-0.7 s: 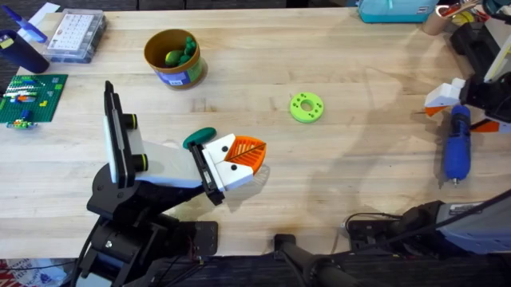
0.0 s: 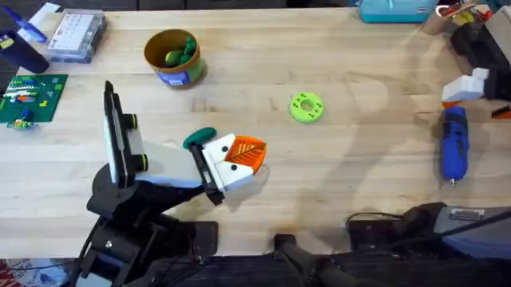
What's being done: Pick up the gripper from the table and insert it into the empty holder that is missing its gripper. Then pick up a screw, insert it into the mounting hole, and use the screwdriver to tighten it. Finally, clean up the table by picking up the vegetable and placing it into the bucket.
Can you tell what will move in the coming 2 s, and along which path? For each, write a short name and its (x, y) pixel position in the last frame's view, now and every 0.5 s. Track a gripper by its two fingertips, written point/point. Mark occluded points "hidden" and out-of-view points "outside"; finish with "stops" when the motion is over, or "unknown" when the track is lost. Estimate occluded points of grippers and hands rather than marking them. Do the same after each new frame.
right gripper: (443, 106)/(491, 116) (446, 119)/(485, 128) (436, 126)/(475, 137) (433, 129)/(470, 143) (433, 129)/(469, 143)

